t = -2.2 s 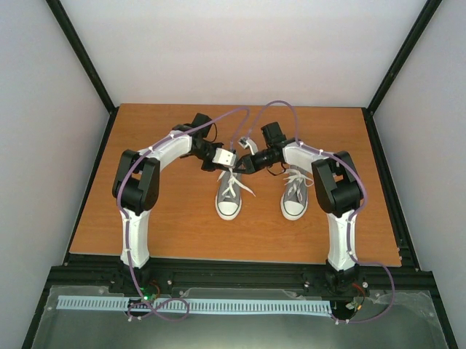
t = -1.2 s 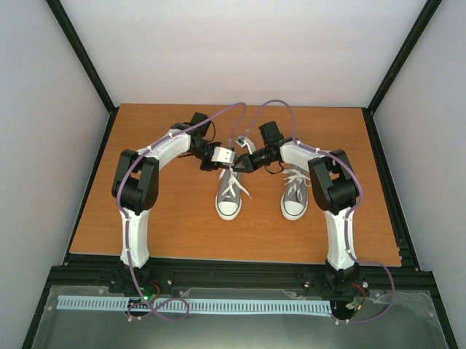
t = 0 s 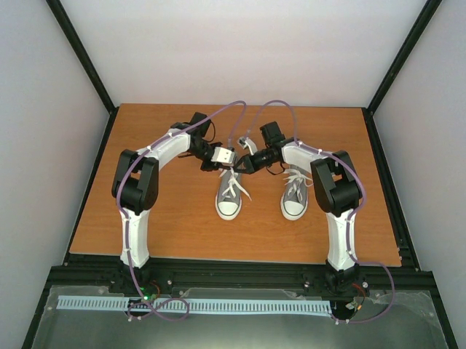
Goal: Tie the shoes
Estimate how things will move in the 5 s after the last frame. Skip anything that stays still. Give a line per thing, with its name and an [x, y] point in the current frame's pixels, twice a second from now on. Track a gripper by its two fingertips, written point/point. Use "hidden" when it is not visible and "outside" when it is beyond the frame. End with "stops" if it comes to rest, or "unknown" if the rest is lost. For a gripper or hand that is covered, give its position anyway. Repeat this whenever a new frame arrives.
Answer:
robot's left gripper: [231, 169]/[231, 169] [231, 170]/[230, 170] [231, 170]/[231, 170] [230, 170]/[230, 170] [231, 168]/[230, 171] [232, 167]/[231, 169] [230, 168]/[230, 168] [228, 165]/[225, 173] [217, 157]/[216, 167] [220, 168]/[219, 177] [216, 173]/[216, 173]

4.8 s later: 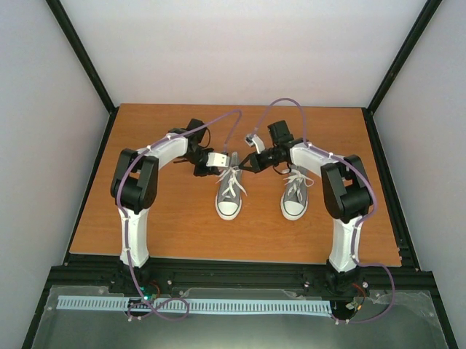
robot's left gripper: [218, 174]/[218, 174] [214, 173]/[214, 173] [213, 172]/[213, 173] [215, 173]/[215, 173] [215, 174]/[215, 174] [212, 172]/[212, 173] [213, 170]/[212, 176] [230, 158]/[230, 169] [234, 166]/[236, 175] [233, 170]/[234, 173] [233, 173]/[233, 174]
robot's right gripper: [240, 167]/[240, 167] [249, 175]/[250, 175] [253, 179]/[256, 178] [229, 166]/[239, 164] [231, 165]/[236, 166] [240, 174]/[240, 174] [245, 179]/[246, 179] [241, 171]/[242, 171] [242, 170]/[242, 170] [242, 168]/[243, 168] [245, 165]/[246, 165]

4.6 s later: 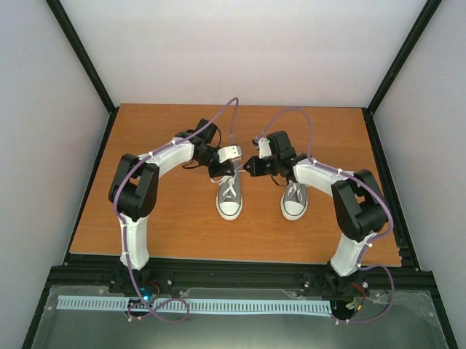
robot's left gripper: [233, 171]/[234, 174] [233, 173]/[233, 174] [233, 175]/[233, 175] [233, 177]/[233, 177] [232, 171]/[232, 180] [216, 177]/[216, 180] [215, 194]/[215, 199] [217, 181]/[217, 188] [222, 191]/[221, 198] [222, 190]/[221, 197] [216, 178]/[217, 187]
robot's right gripper: [244, 167]/[245, 167] [243, 166]/[249, 166] [244, 166]/[254, 164] [245, 181]/[249, 163] [243, 181]/[245, 164] [245, 177]/[250, 161] [246, 178]/[252, 162] [246, 177]/[252, 162] [252, 167]/[262, 157] [253, 172]/[264, 167] [247, 178]/[258, 174]

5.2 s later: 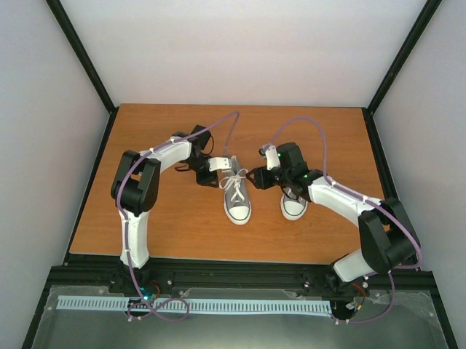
robot's left gripper: [217, 180]/[218, 187] [223, 167]/[223, 167] [214, 148]/[219, 169] [176, 72]/[197, 83] [215, 179]/[220, 184] [220, 188]/[225, 193] [224, 189]/[227, 193] [226, 191]/[226, 191] [224, 196]/[224, 196] [223, 197]/[223, 197] [221, 185]/[225, 191]
robot's right gripper: [247, 176]/[258, 172] [243, 172]/[253, 168] [243, 173]/[253, 169] [255, 154]/[278, 146] [256, 152]/[273, 148] [253, 161]/[268, 158] [252, 161]/[267, 159] [243, 172]/[255, 171] [239, 171]/[249, 170] [232, 168]/[242, 167] [236, 169]/[237, 168]

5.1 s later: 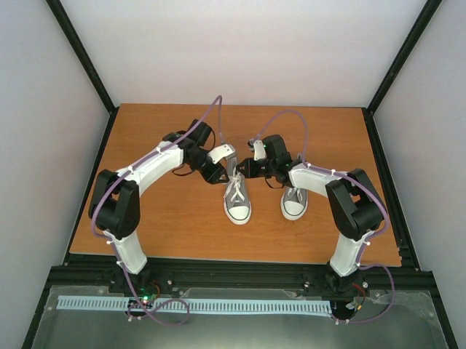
robot's left gripper: [223, 175]/[229, 182] [232, 175]/[237, 183] [236, 175]/[237, 177] [237, 179]/[238, 180] [237, 180]/[237, 181] [236, 181]/[237, 181] [237, 181]/[237, 182] [237, 181]/[237, 182] [234, 180]/[235, 182] [237, 168]/[240, 173] [236, 179]/[237, 180]
robot's right gripper: [237, 168]/[237, 168] [238, 168]/[239, 169] [237, 170]/[246, 171] [248, 163]/[259, 155] [238, 175]/[241, 168] [239, 178]/[242, 173] [243, 176]/[246, 170] [241, 176]/[241, 176] stops

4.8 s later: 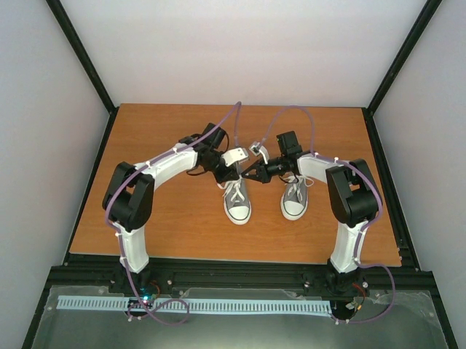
robot's left gripper: [237, 176]/[238, 178] [236, 181]/[236, 181] [217, 161]/[225, 180] [213, 178]/[219, 195] [218, 180]/[218, 180] [220, 166]/[220, 166] [219, 164]/[219, 164] [220, 164]/[220, 164] [220, 161]/[222, 164] [211, 145]/[217, 157] [221, 179]/[224, 190]
robot's right gripper: [242, 176]/[242, 175] [242, 176]/[242, 176] [242, 176]/[242, 176] [242, 177]/[242, 176] [241, 183]/[241, 183] [241, 190]/[241, 190] [242, 197]/[242, 197] [243, 199]/[243, 199] [243, 199]/[244, 199] [242, 195]/[248, 191] [248, 186]/[256, 181]

